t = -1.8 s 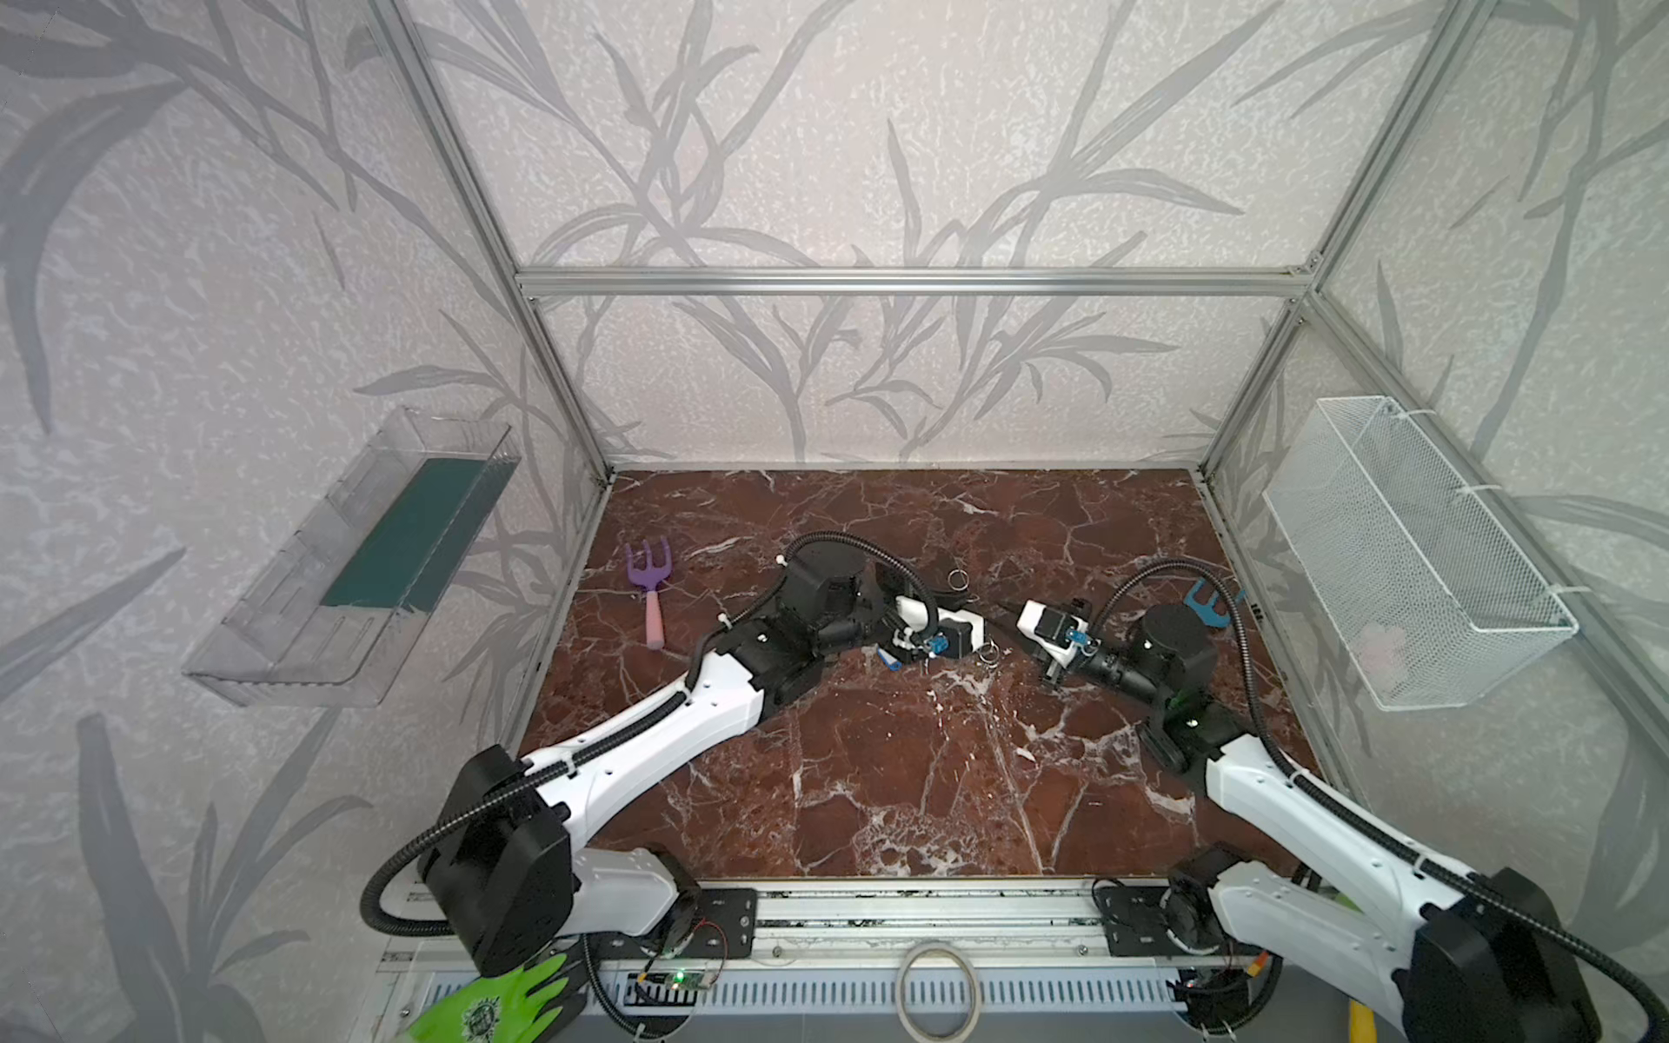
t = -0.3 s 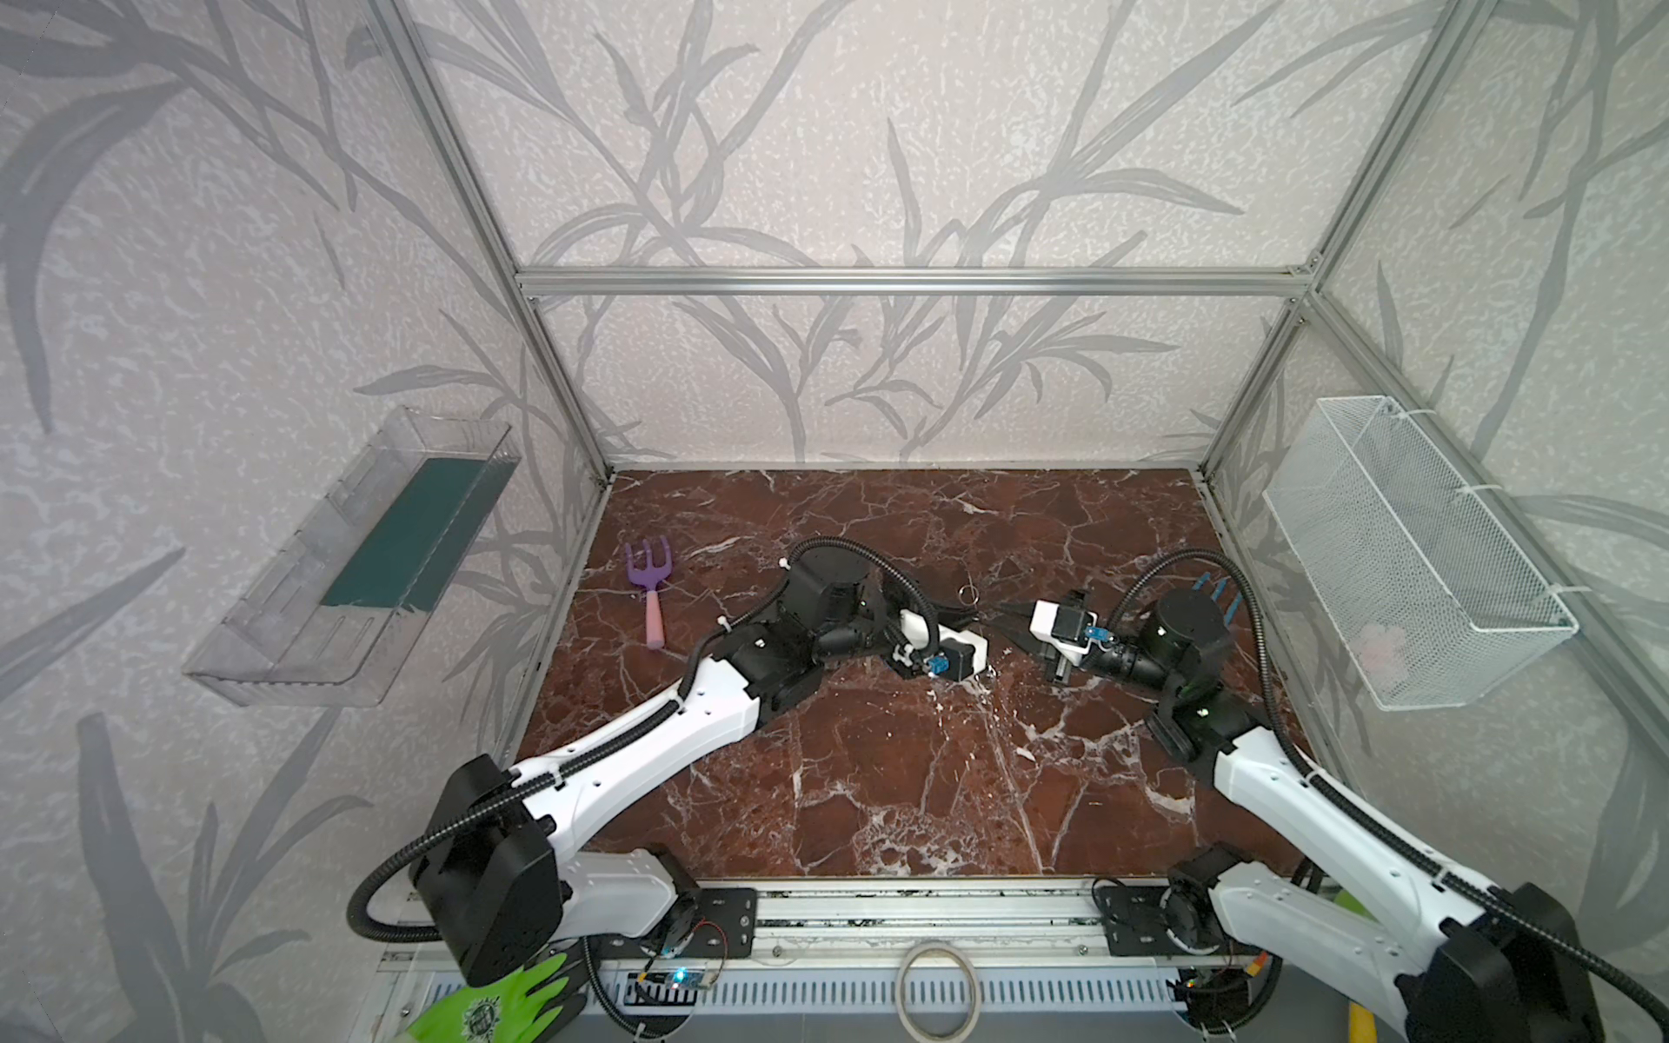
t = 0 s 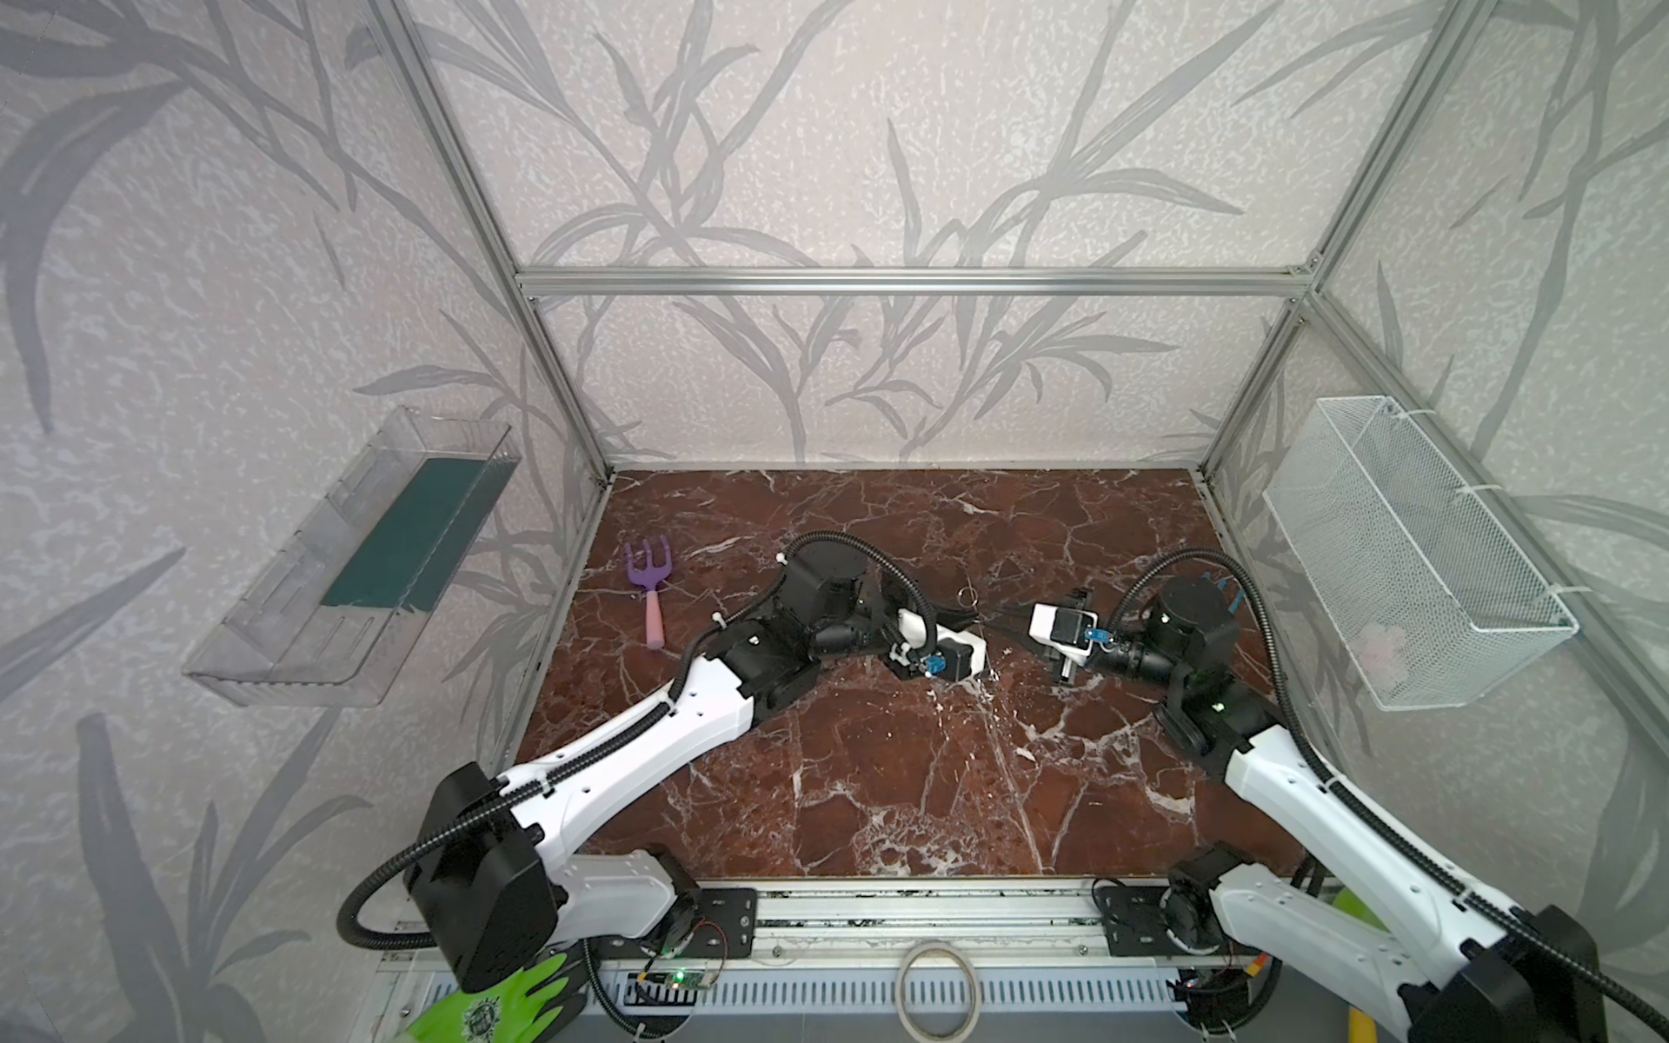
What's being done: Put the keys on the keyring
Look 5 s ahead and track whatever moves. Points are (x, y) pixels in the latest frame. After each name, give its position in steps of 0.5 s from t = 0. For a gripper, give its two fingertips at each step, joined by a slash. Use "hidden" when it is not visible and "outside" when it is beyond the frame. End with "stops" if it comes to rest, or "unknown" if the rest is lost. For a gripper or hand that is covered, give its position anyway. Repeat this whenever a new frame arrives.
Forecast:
metal plate with keyrings: (973, 621) (975, 623) (975, 628) (975, 628) (970, 623) (968, 621) (965, 621) (879, 600) (845, 574) (833, 571) (812, 569)
left gripper: (973, 613)/(973, 621) (975, 621)/(975, 628) (975, 626)/(975, 634) (975, 624)/(975, 632) (970, 615)/(970, 623) (968, 615)/(968, 623) (965, 615)/(965, 623) (879, 597)/(881, 605) (840, 571)/(842, 579) (828, 566)/(833, 574) (809, 566)/(814, 574)
right gripper: (986, 615)/(986, 623) (986, 623)/(986, 631) (983, 636)/(983, 644) (983, 629)/(983, 637) (975, 618)/(975, 626) (973, 618)/(973, 626) (978, 623)/(978, 631) (957, 621)/(955, 628) (889, 618)/(887, 626) (882, 623)/(887, 630) (880, 631)/(889, 639)

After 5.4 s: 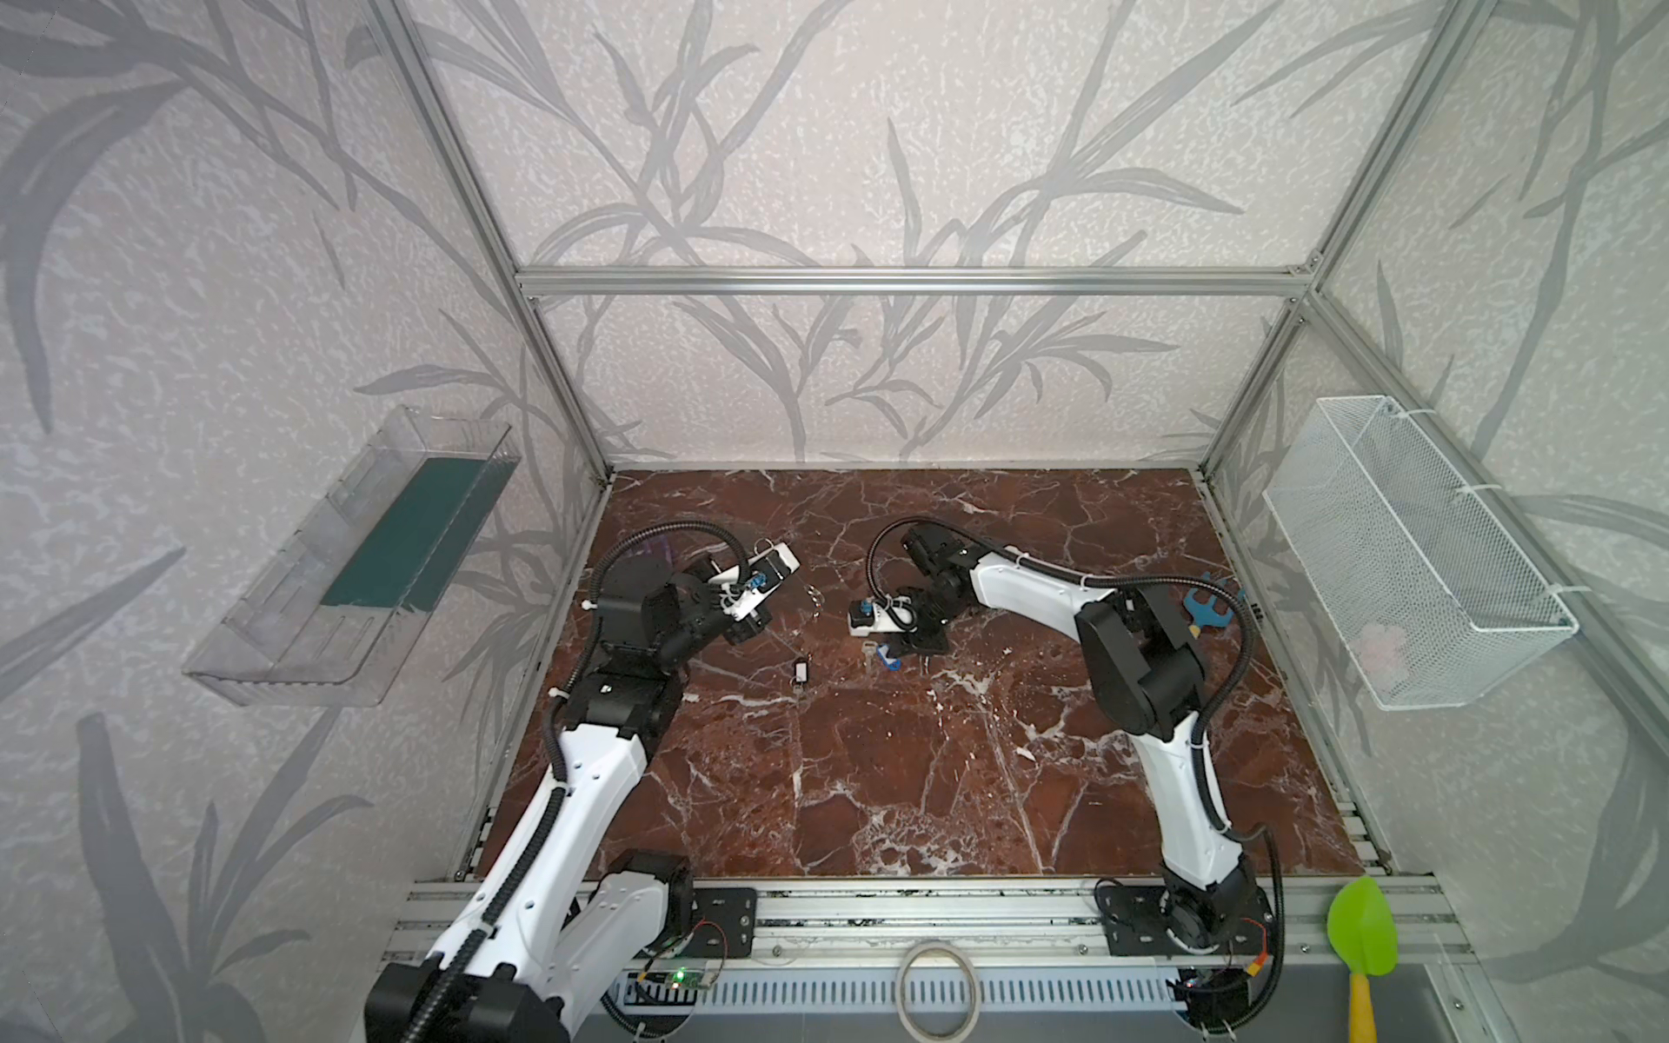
metal plate with keyrings: (795, 571) (795, 573) (796, 576) (798, 576) (798, 579) (798, 584) (808, 586) (839, 584) (883, 583) (902, 592) (910, 595)
key with blue tag: (887, 654) (887, 654) (886, 654) (884, 654) (876, 654) (887, 665) (895, 644) (901, 642) (909, 634) (918, 621) (921, 605)
left gripper: (790, 568)/(795, 576) (790, 571)/(795, 578) (793, 571)/(798, 579) (793, 574)/(798, 581) (793, 576)/(798, 584) (795, 581)/(801, 589) (804, 581)/(808, 589) (837, 578)/(839, 586) (880, 573)/(882, 581) (900, 571)/(900, 581) (905, 576)/(905, 584)
right gripper: (876, 641)/(889, 649) (874, 639)/(887, 647) (874, 639)/(886, 647) (874, 639)/(884, 647) (871, 639)/(879, 644) (876, 647)/(881, 652) (887, 628)/(892, 634) (903, 625)/(905, 633) (917, 618)/(919, 625) (923, 602)/(923, 610) (923, 587)/(923, 595)

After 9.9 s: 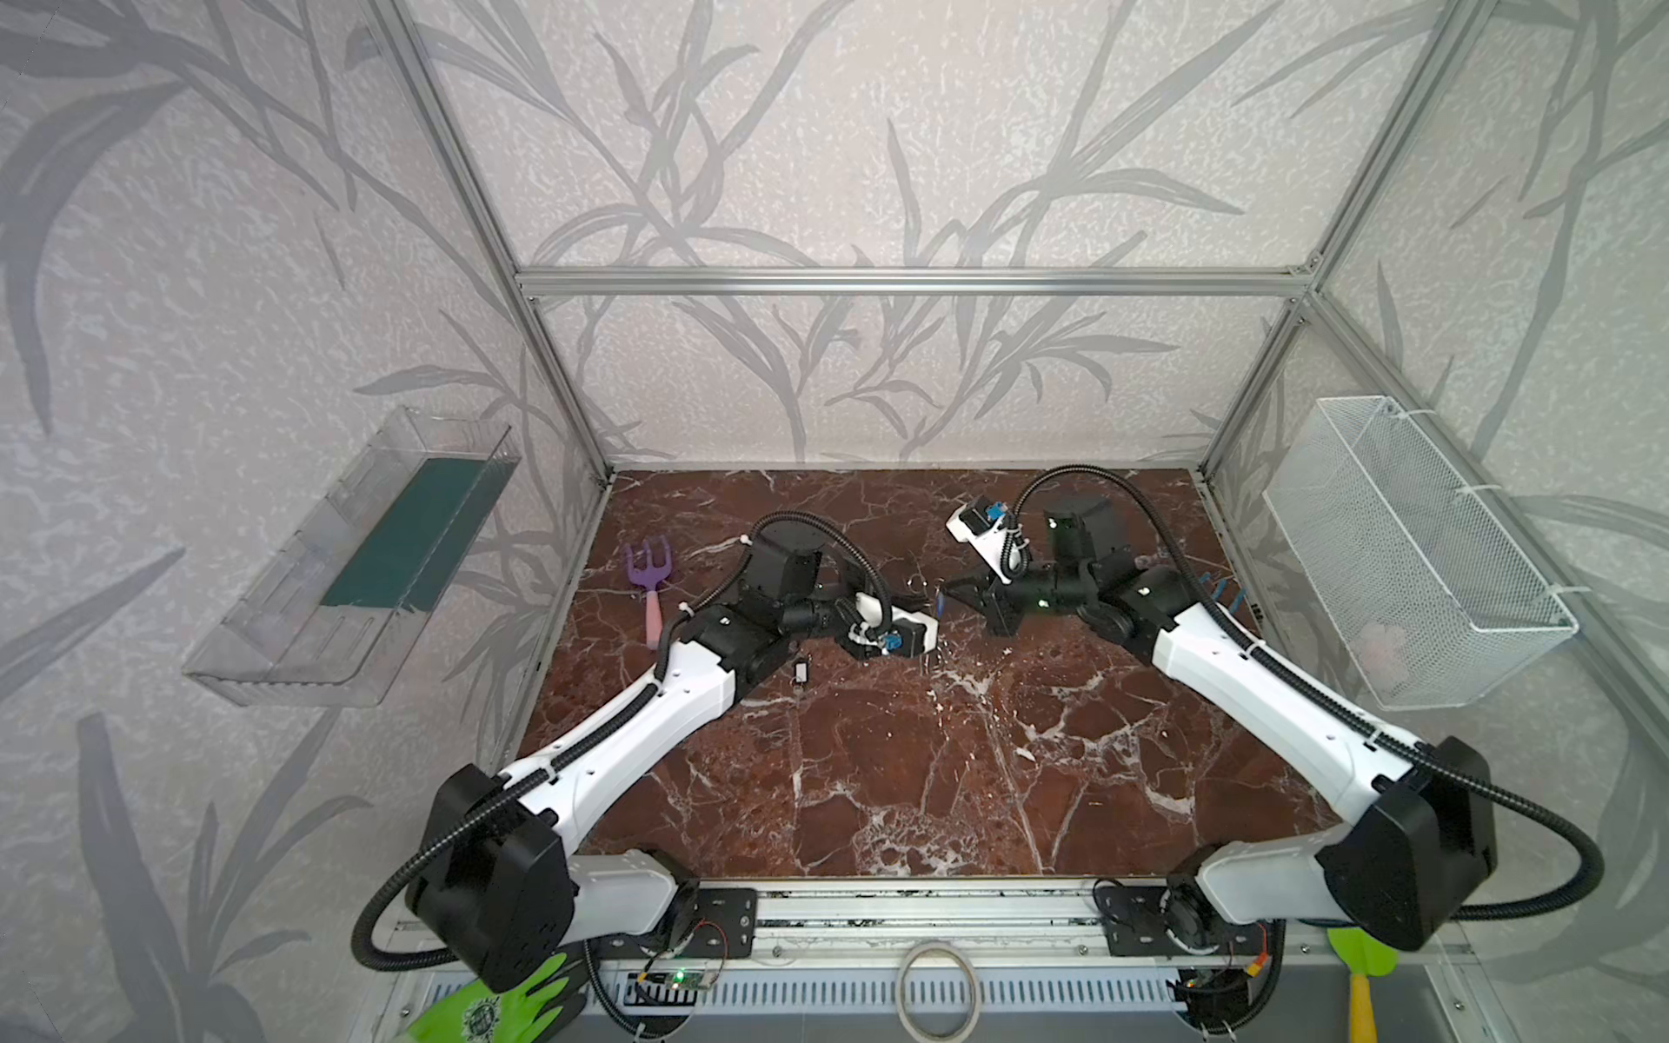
key with blue tag: (939, 602) (943, 609) (946, 615) (943, 611) (950, 623) (958, 638) (962, 655) (965, 673) stops
right gripper: (941, 584)/(941, 592) (946, 591)/(946, 599) (948, 597)/(948, 604) (946, 593)/(946, 601) (953, 605)/(953, 613) (961, 622)/(961, 630) (961, 641)/(966, 649) (960, 660)/(970, 668) (956, 624)/(969, 639) (953, 588)/(968, 611) (944, 578)/(952, 595)

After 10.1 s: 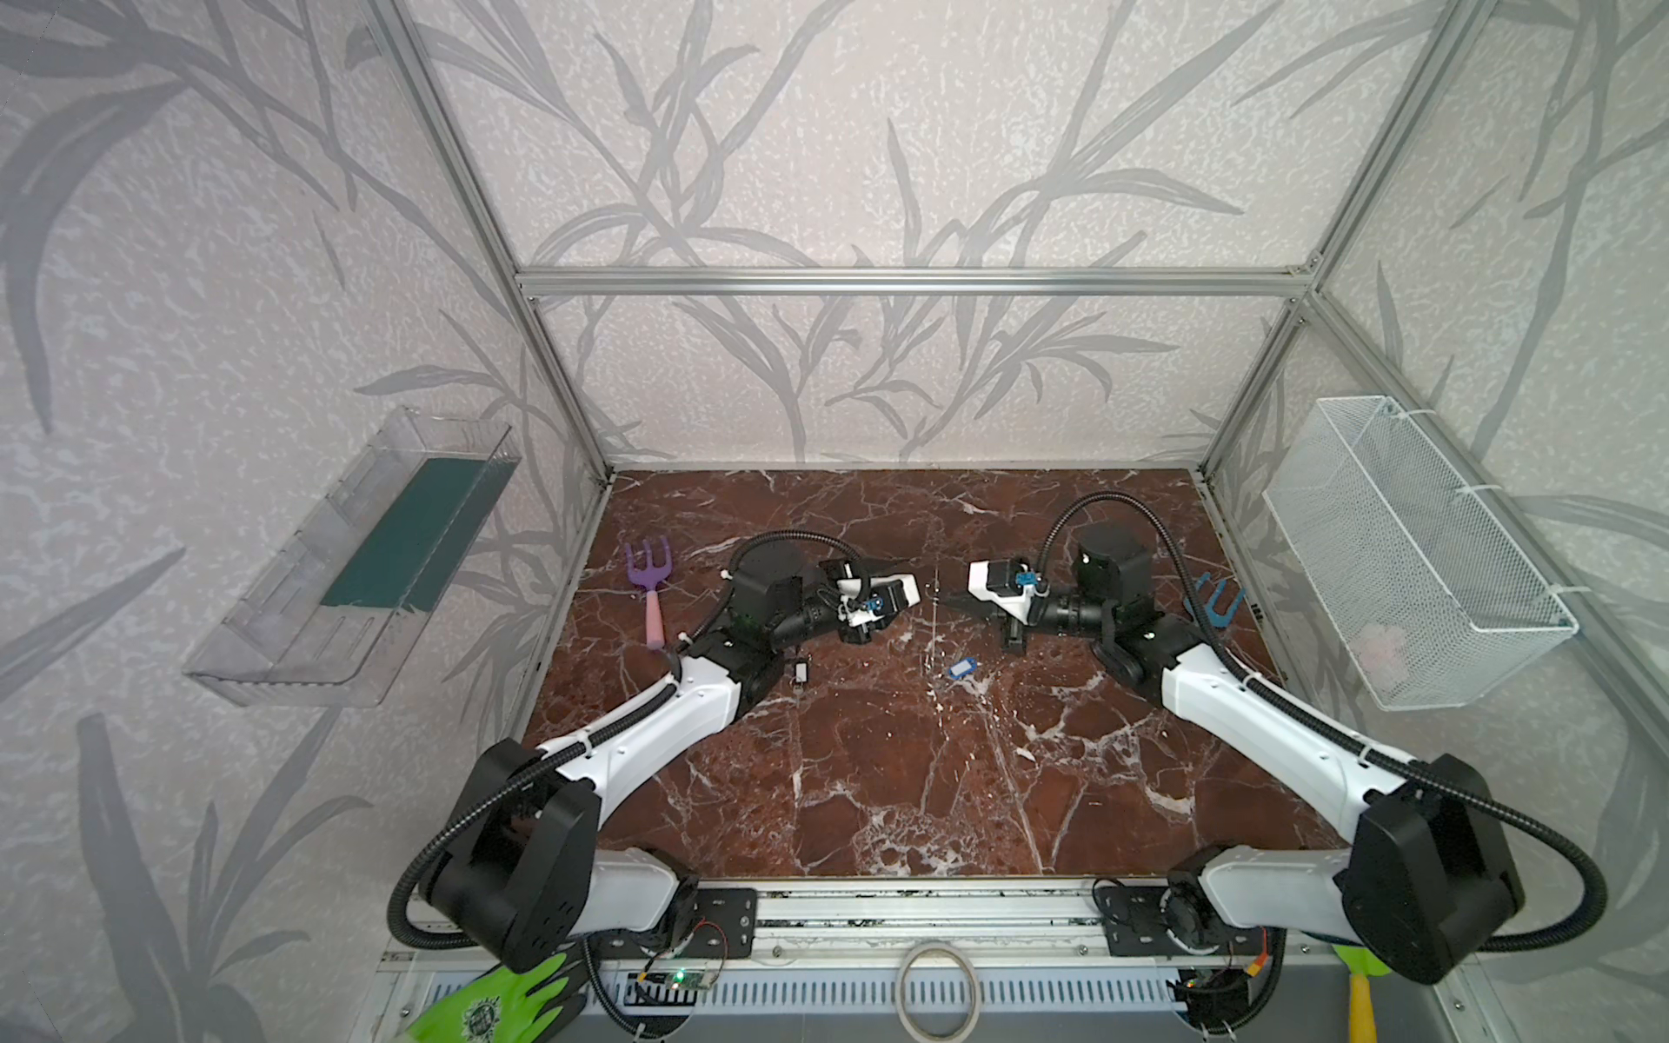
metal plate with keyrings: (934, 608) (931, 608) (931, 608) (933, 612) (932, 615) (933, 615) (938, 613) (938, 608) (936, 602) (940, 604) (967, 649)

